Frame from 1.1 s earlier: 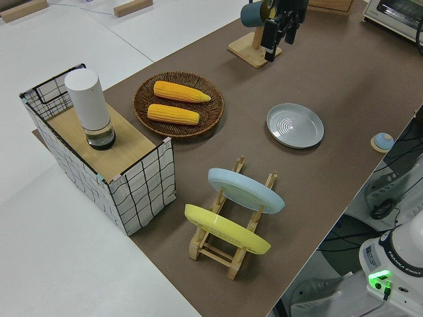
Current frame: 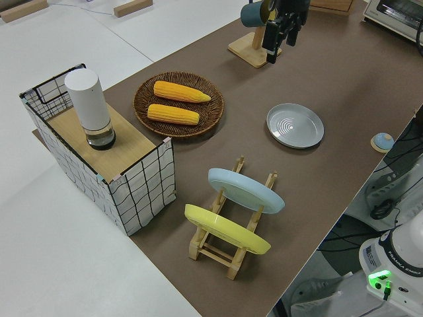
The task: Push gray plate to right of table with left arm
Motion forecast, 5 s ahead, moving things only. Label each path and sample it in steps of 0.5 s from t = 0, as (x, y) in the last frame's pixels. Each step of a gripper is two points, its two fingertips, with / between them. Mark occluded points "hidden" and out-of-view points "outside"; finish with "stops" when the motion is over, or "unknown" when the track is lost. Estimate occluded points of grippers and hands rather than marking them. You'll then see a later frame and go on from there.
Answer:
gray plate: (295, 125) (295, 125) (295, 125) (295, 125) (295, 125) (295, 125) (295, 125) (295, 125) (294, 124) (297, 120) (306, 109)
black robot gripper: (271, 62)/(291, 45) (271, 77)/(290, 59) (273, 109)/(291, 91) (274, 141)/(292, 122) (277, 150)/(292, 131) (279, 148)/(288, 135) (281, 145)/(285, 140) (281, 144)/(285, 140) (281, 143)/(284, 140) (286, 139)/(288, 136) (298, 128)/(300, 124)

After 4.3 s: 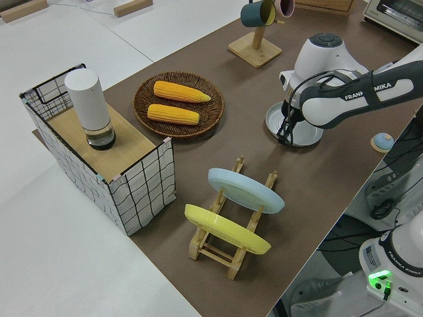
gray plate: (294, 124) (303, 113) (311, 102) (320, 93) (328, 86) (336, 80) (340, 77) stops
black robot gripper: (282, 143)/(284, 139) (294, 132)/(296, 128) (306, 120)/(308, 117) (317, 111)/(320, 106) (327, 106)/(329, 98) (337, 100)/(339, 90) (336, 93)/(339, 81) (326, 83)/(331, 72) (310, 73)/(316, 61) (294, 63)/(303, 50) (284, 52)/(297, 39)

